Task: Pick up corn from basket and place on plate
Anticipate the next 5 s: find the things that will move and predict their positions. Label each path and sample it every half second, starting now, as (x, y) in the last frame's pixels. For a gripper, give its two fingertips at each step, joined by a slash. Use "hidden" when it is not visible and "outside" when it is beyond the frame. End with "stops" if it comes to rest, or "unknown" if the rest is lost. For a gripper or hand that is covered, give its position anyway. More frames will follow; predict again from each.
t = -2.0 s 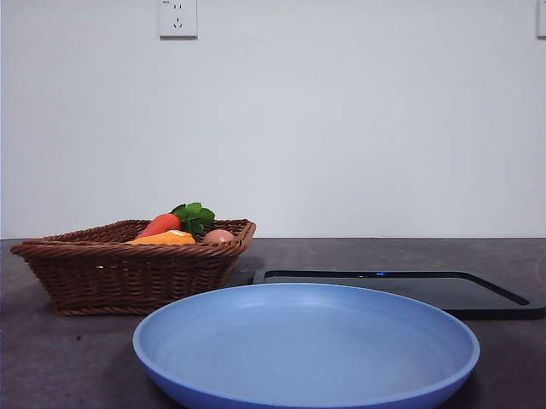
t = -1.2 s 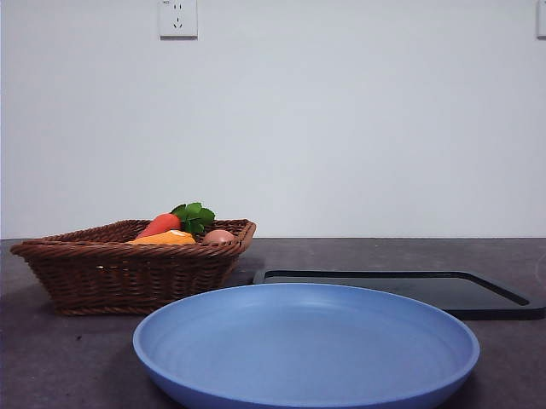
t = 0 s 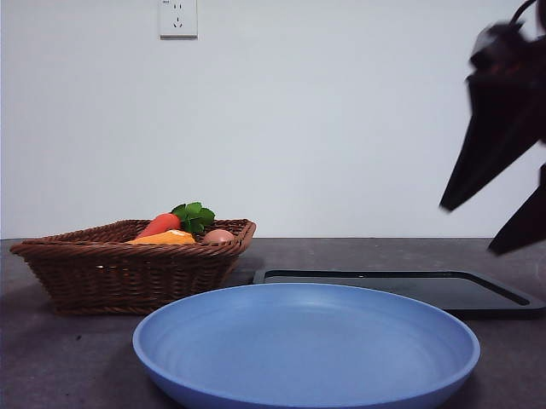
blue plate: (306, 350) (307, 350) (326, 354) (335, 219) (353, 116) (364, 103) (362, 179) (343, 215) (337, 221) stops
orange-yellow corn cob: (156, 248) (156, 248) (156, 248) (156, 248) (156, 248) (155, 248) (154, 142) (260, 127) (300, 181) (307, 194) (329, 194)
left gripper: outside outside (0, 107)/(3, 76) (18, 124)/(60, 91) (88, 200)/(148, 189) (114, 256)/(160, 258) (120, 150)/(175, 157) (227, 142)/(292, 139) (261, 195)/(333, 195) (258, 209)/(346, 201) (284, 120)/(357, 79)
right gripper: (444, 209)/(493, 252) (414, 320)/(465, 339) (430, 321)/(451, 332) (435, 199)/(445, 207) (446, 104)/(455, 113) (453, 94)/(461, 102) (448, 162)/(457, 170) (430, 201)/(439, 209) (425, 207)/(433, 215) (425, 205)/(433, 213) (427, 199)/(435, 207)

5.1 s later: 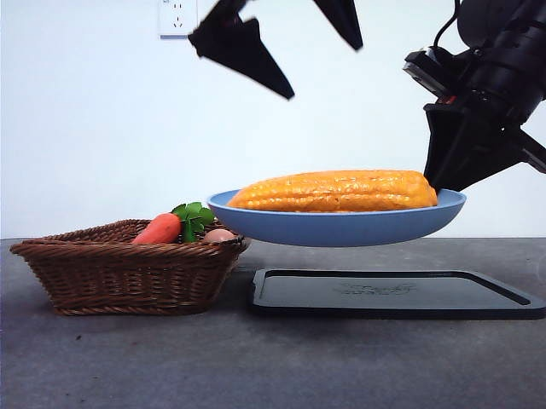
blue plate: (337, 216) (382, 233) (384, 274) stops
orange-yellow corn cob: (334, 194) (374, 225) (376, 265) stops
left gripper: (291, 97)/(359, 48) (285, 59)/(349, 5) (286, 58)/(349, 3) (284, 59)/(346, 5) (275, 64)/(332, 16) (286, 52)/(338, 3) (310, 35)/(365, 0) (338, 8)/(392, 0) outside outside outside
right gripper: (427, 198)/(436, 205) (459, 225)/(467, 233) (457, 271)/(470, 279) (457, 219)/(488, 239) (498, 38)/(528, 72) outside outside outside outside outside outside

